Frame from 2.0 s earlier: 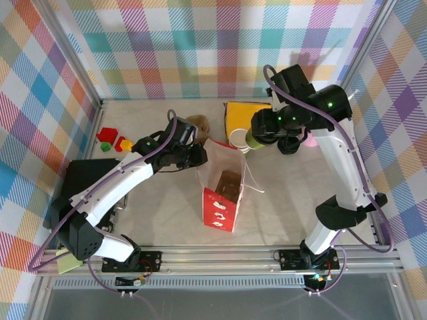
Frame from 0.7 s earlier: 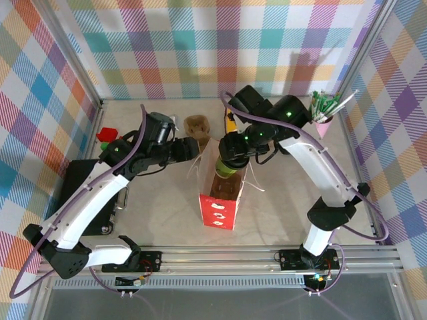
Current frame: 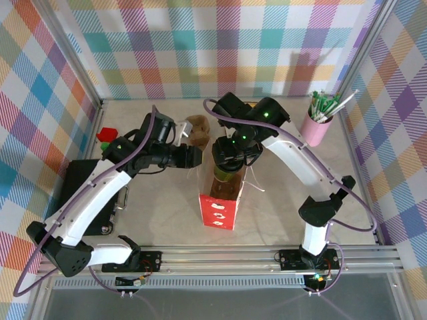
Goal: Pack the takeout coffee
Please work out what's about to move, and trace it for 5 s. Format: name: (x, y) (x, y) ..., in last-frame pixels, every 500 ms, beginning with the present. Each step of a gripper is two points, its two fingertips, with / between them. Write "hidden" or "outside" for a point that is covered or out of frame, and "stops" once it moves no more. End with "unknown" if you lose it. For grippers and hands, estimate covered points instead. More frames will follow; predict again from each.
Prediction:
green coffee cup with black lid: (228, 167) (227, 167) (230, 171) (230, 173) (226, 166) (231, 161) (233, 157) (232, 159) (246, 171) stops
red paper bag: (222, 184) (225, 187) (225, 187) (222, 187) (222, 187) (231, 186) (244, 184) stops
brown pulp cup carrier: (225, 191) (225, 192) (224, 193) (222, 193) (222, 193) (229, 193) (239, 191) stops
robot's left gripper: (191, 157)/(201, 158) (205, 179)/(212, 178) (184, 168)/(200, 164) (180, 149)/(196, 144) (190, 173)/(201, 171) (209, 186)/(218, 185) (226, 189)/(235, 188) (197, 138)/(206, 133) (197, 141)/(208, 135) (210, 147)/(222, 143) (223, 152)/(227, 152)
robot's right gripper: (221, 159)/(239, 155) (221, 158)/(239, 154) (221, 160)/(239, 157) (224, 161)/(243, 159) (219, 157)/(237, 156) (224, 152)/(243, 152) (227, 146)/(245, 147) (226, 149)/(244, 149) (239, 159)/(257, 159) (242, 163)/(261, 164) (240, 163)/(258, 164)

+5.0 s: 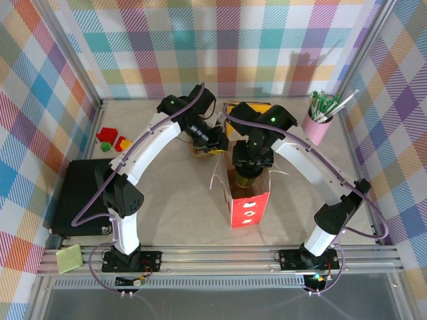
green coffee cup with black lid: (247, 173) (248, 179) (246, 175) (243, 172) (241, 173) (239, 173) (238, 178) (238, 183) (234, 182) (229, 180) (228, 180)
red paper bag: (245, 183) (248, 187) (248, 186) (247, 185) (245, 186) (243, 187) (243, 187) (238, 183) (234, 185) (231, 188) (232, 188)
brown pulp cup carrier: (241, 190) (243, 192) (243, 191) (243, 191) (241, 192) (239, 192) (239, 193) (232, 189) (228, 191) stops
robot's left gripper: (223, 152)/(227, 152) (224, 153)/(224, 153) (221, 153)/(221, 153) (219, 154)/(219, 153) (217, 154)/(217, 154) (206, 152)/(215, 151) (216, 159)/(222, 159) (217, 155)/(217, 155) (212, 162)/(212, 162) stops
robot's right gripper: (240, 163)/(258, 164) (241, 169)/(260, 170) (238, 169)/(257, 170) (236, 163)/(255, 164) (234, 165)/(252, 166) (231, 166)/(249, 167) (232, 170)/(250, 171) (234, 177)/(252, 177) (231, 175)/(249, 174) (222, 172)/(239, 170) (219, 170)/(236, 170)

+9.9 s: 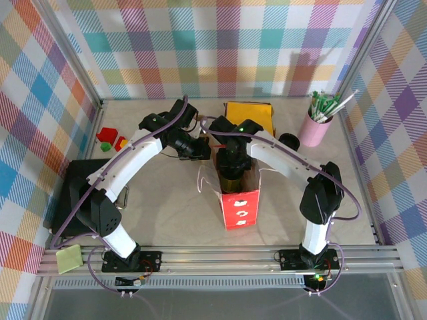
green coffee cup with black lid: (231, 180) (230, 179) (230, 180) (229, 180) (228, 180) (227, 178) (228, 177) (229, 176) (227, 174) (224, 173) (221, 172)
red paper bag: (236, 186) (236, 186) (235, 186) (233, 186) (232, 185) (230, 184) (230, 183) (231, 183) (231, 182) (230, 181) (227, 180)
brown pulp cup carrier: (234, 192) (234, 192) (234, 192) (233, 192) (232, 191) (231, 190) (232, 189) (233, 188) (231, 187) (229, 185) (225, 185)
robot's right gripper: (224, 167)/(240, 167) (223, 167)/(239, 166) (223, 169)/(239, 168) (222, 169)/(237, 169) (220, 171)/(236, 170) (220, 170)/(236, 169) (219, 168)/(237, 166) (217, 166)/(238, 164) (218, 164)/(240, 162) (216, 156)/(236, 156) (215, 150)/(235, 150)

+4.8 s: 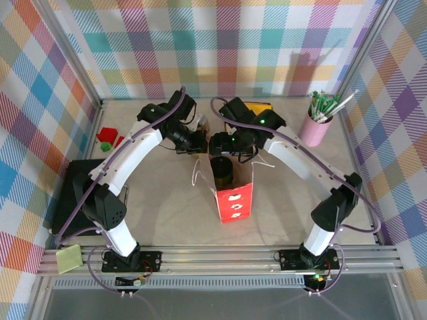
green coffee cup with black lid: (222, 171) (219, 173) (216, 174) (216, 175) (216, 175) (216, 175) (219, 174) (223, 171) (219, 171) (214, 172) (211, 173)
red paper bag: (229, 180) (224, 181) (221, 183) (221, 184) (220, 184) (220, 184) (222, 183) (224, 182) (221, 183) (216, 182) (212, 181)
brown pulp cup carrier: (227, 185) (222, 187) (219, 188) (218, 189) (218, 189) (218, 189) (220, 189) (222, 188) (218, 189) (215, 188) (213, 187)
robot's left gripper: (206, 152)/(206, 152) (204, 153)/(204, 153) (201, 156)/(203, 156) (198, 142)/(209, 142) (190, 151)/(201, 150) (197, 150)/(205, 149) (205, 153)/(207, 153) (211, 151)/(211, 151) (206, 152)/(206, 152) (204, 152)/(204, 152) (190, 135)/(201, 136)
robot's right gripper: (214, 151)/(235, 152) (218, 146)/(238, 146) (242, 129)/(262, 135) (250, 123)/(268, 132) (255, 119)/(271, 129) (261, 114)/(278, 122) (259, 116)/(275, 123) (259, 116)/(274, 123) (258, 114)/(272, 121) (258, 116)/(272, 123) (261, 116)/(277, 123)

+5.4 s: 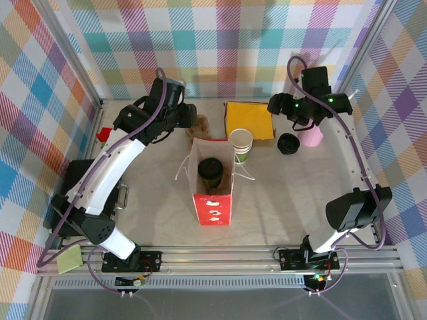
yellow napkin: (249, 121) (249, 121) (249, 121) (249, 121) (249, 121) (248, 107) (238, 100) (221, 114) (216, 142) (211, 171) (214, 176)
robot's left gripper: (179, 112)/(190, 112) (179, 116)/(188, 115) (160, 122)/(169, 120) (154, 127)/(164, 126) (150, 130)/(160, 128) (148, 132)/(157, 130) (157, 135)/(167, 134) (178, 143)/(189, 142) (180, 147)/(190, 145) (180, 148)/(190, 146) (177, 146)/(187, 145)
robot's right gripper: (273, 108)/(290, 115) (260, 108)/(277, 112) (245, 112)/(262, 114) (245, 123)/(260, 124) (248, 121)/(256, 121) (253, 106)/(254, 106) (249, 80)/(250, 80) (206, 127)/(206, 128) (212, 157)/(213, 157) (217, 168)/(221, 169) (210, 141)/(225, 141)

